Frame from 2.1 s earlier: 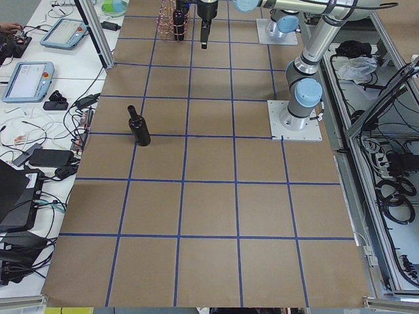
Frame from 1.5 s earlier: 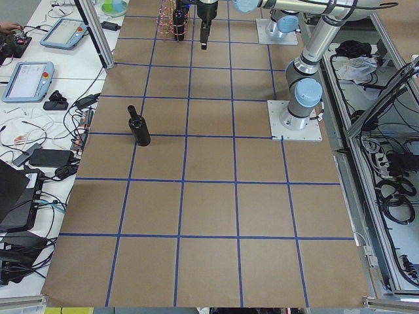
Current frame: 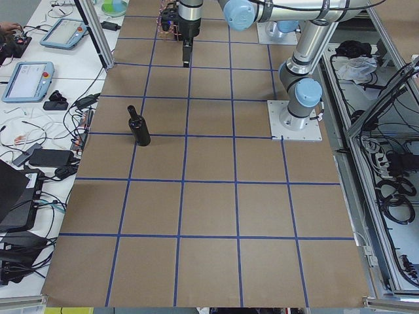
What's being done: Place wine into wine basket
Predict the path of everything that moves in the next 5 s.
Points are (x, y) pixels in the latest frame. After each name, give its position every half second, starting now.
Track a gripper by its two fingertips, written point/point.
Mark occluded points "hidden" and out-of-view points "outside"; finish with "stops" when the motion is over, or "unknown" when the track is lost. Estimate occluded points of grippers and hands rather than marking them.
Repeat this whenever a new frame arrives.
dark wine bottle: (139, 128) (139, 128) (139, 128) (139, 128) (139, 128) (139, 128) (139, 128) (139, 123) (141, 115) (153, 98) (168, 79)
robot's left gripper: (186, 68)/(188, 53) (164, 86)/(167, 70) (143, 103)/(147, 87) (133, 117)/(138, 101) (129, 123)/(133, 107) (130, 123)/(134, 107) (132, 122)/(136, 110) (133, 120)/(135, 114) (134, 110)/(136, 104) (149, 75)/(150, 69) (173, 52)/(173, 48)

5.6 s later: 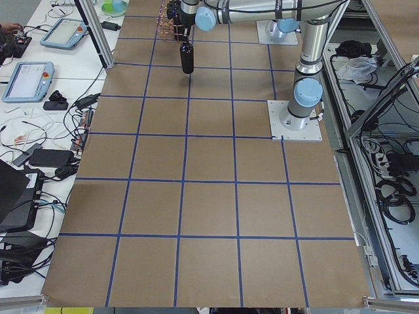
dark wine bottle: (187, 55) (191, 54) (193, 56) stops
robot's left gripper: (184, 45)/(185, 41) (189, 44)/(190, 40) (192, 45)/(193, 41) (194, 47)/(195, 44) (194, 47)/(195, 43) (193, 47)/(195, 41) (195, 46)/(198, 35) (196, 32)/(198, 19) (187, 32)/(188, 19) (173, 46)/(175, 32) (169, 61)/(170, 46)
robot's right gripper: outside outside outside outside outside outside outside outside outside (187, 3)/outside (189, 29)/(191, 18)

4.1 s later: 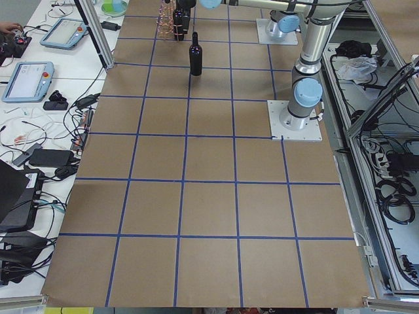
dark wine bottle: (196, 56) (196, 56) (196, 56) (196, 56) (196, 56) (195, 52) (194, 47) hidden hidden hidden hidden
robot's left gripper: (185, 34)/(186, 20) (172, 50)/(173, 35) (169, 62)/(170, 47) (169, 65)/(170, 50) (169, 67)/(171, 52) (171, 71)/(173, 56) (169, 74)/(171, 59) (169, 79)/(170, 63) (170, 80)/(171, 65) (171, 75)/(171, 60) (179, 59)/(180, 45)
robot's right gripper: outside (187, 8)/outside (190, 31)/(192, 21) (192, 40)/(193, 30) (194, 44)/(196, 35) (195, 43)/(196, 39) (195, 37)/(195, 33) (193, 9)/(194, 5) outside outside outside

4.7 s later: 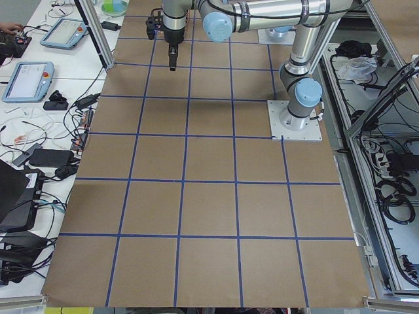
robot's left gripper: (172, 71)/(173, 56) (181, 56)/(182, 42) (188, 50)/(189, 37) (193, 52)/(194, 39) stops

